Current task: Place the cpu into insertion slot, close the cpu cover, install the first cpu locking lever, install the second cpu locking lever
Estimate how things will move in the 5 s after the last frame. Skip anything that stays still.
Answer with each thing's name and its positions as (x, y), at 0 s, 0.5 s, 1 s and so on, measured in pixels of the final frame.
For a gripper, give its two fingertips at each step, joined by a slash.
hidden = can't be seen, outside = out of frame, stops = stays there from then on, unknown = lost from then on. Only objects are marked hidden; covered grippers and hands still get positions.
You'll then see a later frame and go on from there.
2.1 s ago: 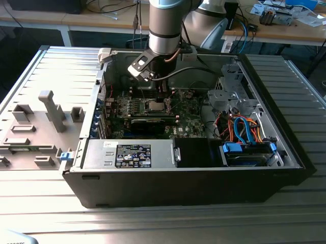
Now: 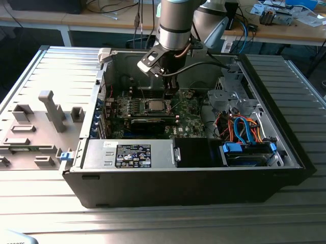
metal CPU socket cover: (174, 101) (174, 101) (174, 101) (175, 100) (175, 100) (175, 100) (175, 100) (175, 100) (174, 99) (170, 101) (165, 103)
gripper: (167, 99)/(167, 99) (170, 97)/(170, 97) (172, 95)/(172, 95) (178, 93)/(178, 93) (182, 93)/(182, 93) (188, 92)/(188, 92) (189, 92)/(189, 92) (188, 94)/(188, 94) (185, 95)/(185, 95) (179, 95)/(179, 95) (173, 95)/(173, 95)

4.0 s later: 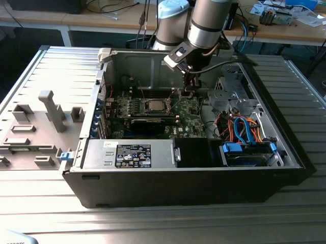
metal CPU socket cover: (174, 99) (170, 101) (165, 103) (160, 104) (157, 105) stops
gripper: (185, 95)/(185, 95) (179, 95)/(179, 95) (173, 95)/(173, 95) (168, 95)/(168, 95) (158, 96)/(158, 96) (154, 99)/(154, 99) (152, 102)/(152, 101) (151, 104)/(151, 104) (151, 105)/(151, 105) (153, 104)/(153, 104) (156, 102)/(156, 102)

